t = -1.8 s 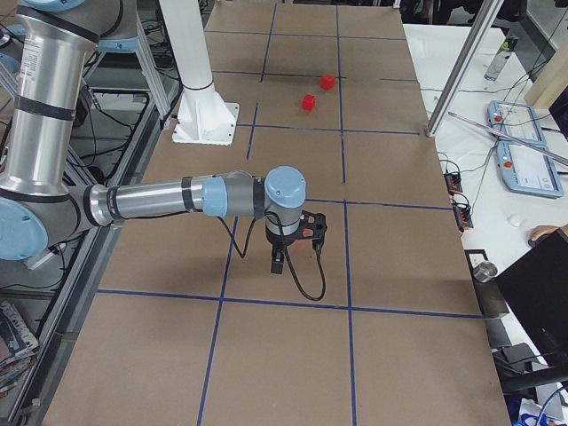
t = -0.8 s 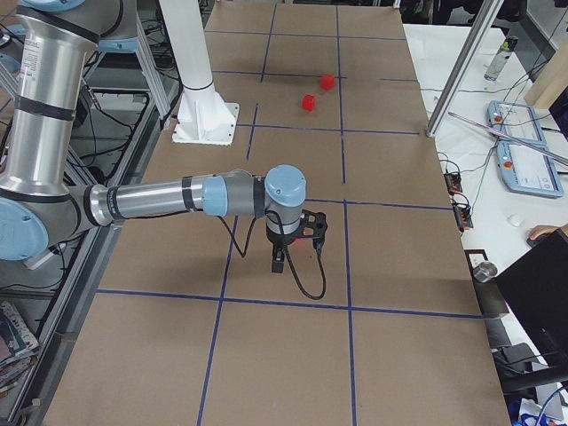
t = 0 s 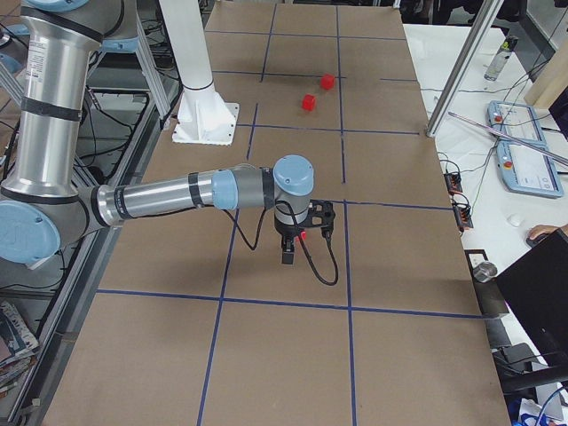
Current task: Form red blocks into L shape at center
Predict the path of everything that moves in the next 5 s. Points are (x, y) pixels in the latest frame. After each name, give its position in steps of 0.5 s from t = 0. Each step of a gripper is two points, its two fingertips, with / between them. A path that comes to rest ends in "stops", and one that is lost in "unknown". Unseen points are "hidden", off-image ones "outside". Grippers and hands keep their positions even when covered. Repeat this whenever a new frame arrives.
red block: (297, 232) (297, 232) (297, 232) (297, 232) (297, 232) (297, 225) (297, 219) (296, 200) (293, 150) (291, 129) (290, 126)
robot's right gripper: (289, 231)/(288, 259) (292, 216)/(296, 242) (288, 209)/(294, 232) (290, 210)/(296, 231) (294, 216)/(299, 237) (292, 219)/(298, 240) (293, 221)/(298, 240) (296, 195)/(298, 207) (294, 139)/(293, 150) (292, 117)/(290, 126) (292, 117)/(290, 126)

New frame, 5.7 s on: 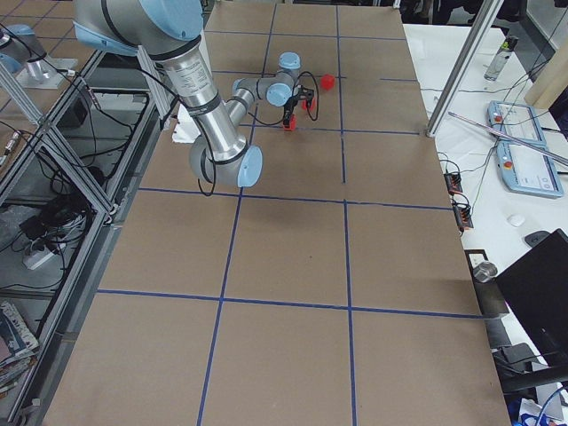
robot's left gripper: outside outside outside outside outside/(308, 1) (317, 28)/(312, 31) (318, 59)/(311, 65) (310, 84)/(304, 93) (309, 90)/(302, 100) (311, 95)/(305, 104) (312, 100)/(309, 106)
robot's right gripper: (289, 119)/(287, 127) (288, 119)/(286, 127) (287, 118)/(285, 128) (290, 110)/(287, 125) (292, 100)/(290, 117) (299, 115)/(297, 134) (300, 132)/(299, 151) (298, 140)/(297, 159) stops

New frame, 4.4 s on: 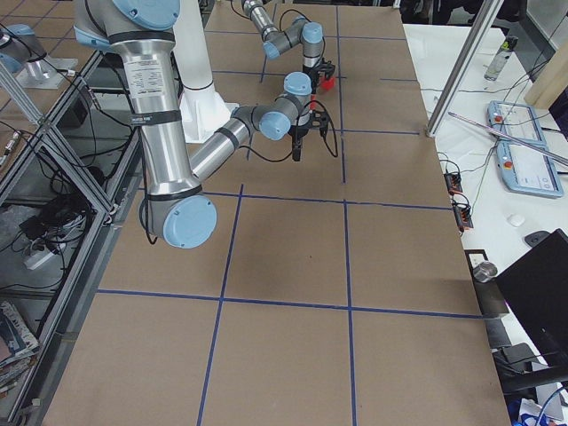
robot's left gripper: (310, 93)/(304, 103) (312, 100)/(308, 106) (314, 104)/(311, 110) (306, 112)/(304, 120) (300, 117)/(298, 124) stops

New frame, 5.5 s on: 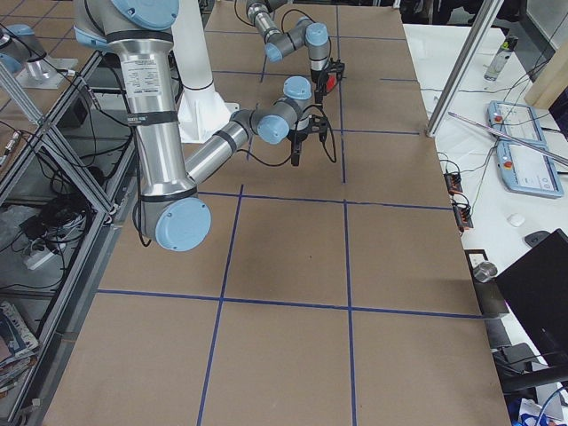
robot's left gripper: (322, 96)/(318, 108) (337, 72)/(331, 82) (337, 69)/(329, 77) (331, 74)/(323, 82) (328, 77)/(320, 85) (327, 78)/(320, 86) (330, 80)/(326, 85) (319, 83)/(319, 90) (299, 93)/(306, 99) (292, 99)/(302, 102) (292, 102)/(303, 103)

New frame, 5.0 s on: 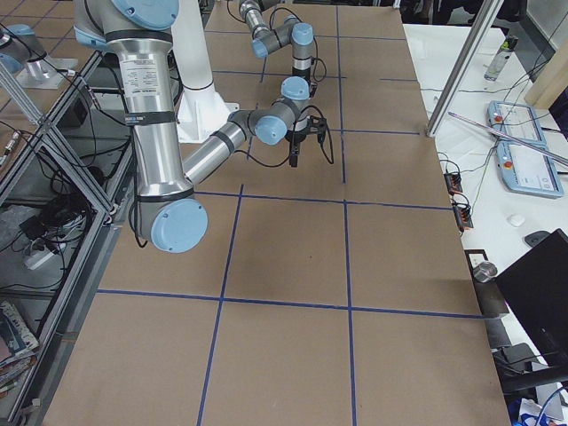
robot's left gripper: (292, 102)/(303, 104) (295, 110)/(306, 111) (291, 113)/(302, 114) (290, 113)/(301, 114) (290, 114)/(301, 115) (291, 115)/(302, 116) (289, 114)/(304, 115) (287, 112)/(306, 114) (292, 98)/(310, 101) (303, 75)/(318, 82) (311, 44)/(319, 52)
robot's right gripper: (296, 146)/(294, 166) (296, 147)/(293, 166) (295, 147)/(293, 166) (296, 147)/(293, 166) (295, 147)/(293, 166) (295, 147)/(293, 166) (295, 147)/(293, 166) (295, 147)/(293, 166) (297, 147)/(295, 166) (307, 159)/(305, 181) (318, 188)/(315, 213)

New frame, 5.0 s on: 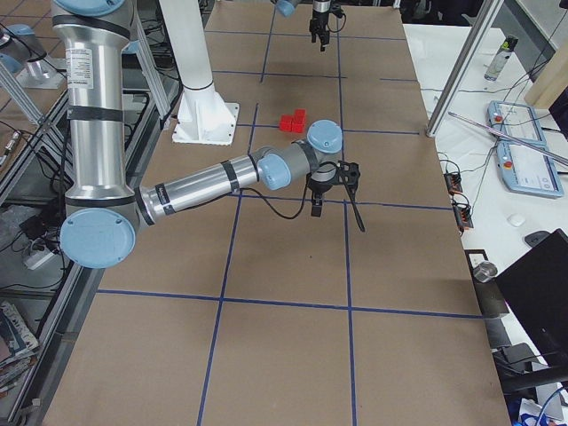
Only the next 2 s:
robot's left gripper: (311, 42)/(319, 50) (321, 10)/(322, 18) outside/(323, 6) outside/(324, 3) outside
robot's right gripper: (318, 190)/(316, 214) (319, 220)/(318, 247) (317, 244)/(315, 273) stops

